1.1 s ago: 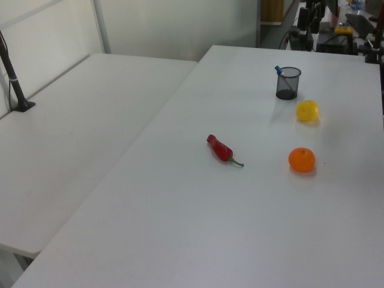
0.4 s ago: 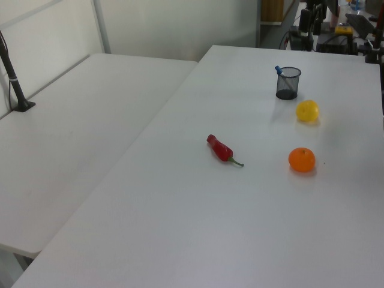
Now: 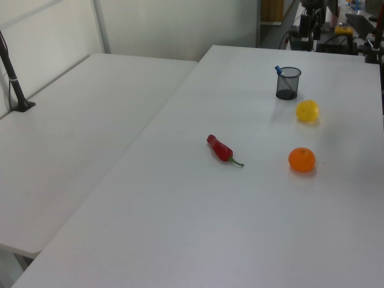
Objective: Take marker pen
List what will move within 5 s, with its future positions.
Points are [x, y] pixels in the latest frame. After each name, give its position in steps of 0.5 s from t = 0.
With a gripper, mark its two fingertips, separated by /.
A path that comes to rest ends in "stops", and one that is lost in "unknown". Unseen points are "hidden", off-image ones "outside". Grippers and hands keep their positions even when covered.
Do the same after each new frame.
blue and white marker pen: [286, 81] [286, 81] [286, 81] [286, 81] [286, 81] [286, 81] [286, 81] [285, 79] [283, 63] [280, 47] [281, 63]
black robot gripper: [305, 40]/[316, 38] [288, 65]/[299, 56] [281, 60]/[291, 50] [294, 44]/[297, 36] [282, 63]/[284, 53] [276, 68]/[278, 59] [275, 69]/[277, 63] [275, 67]/[277, 63] [274, 48]/[277, 46] [275, 29]/[278, 27] [274, 43]/[278, 42]

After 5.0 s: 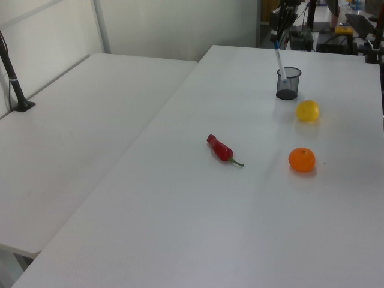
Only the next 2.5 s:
blue and white marker pen: [280, 61] [298, 97] [304, 125] [307, 138] [307, 143] [307, 143]
black robot gripper: [274, 41]/[278, 40] [285, 80]/[281, 80] [283, 117]/[286, 113] [282, 126]/[286, 120] [277, 108]/[283, 95] [287, 77]/[296, 65]

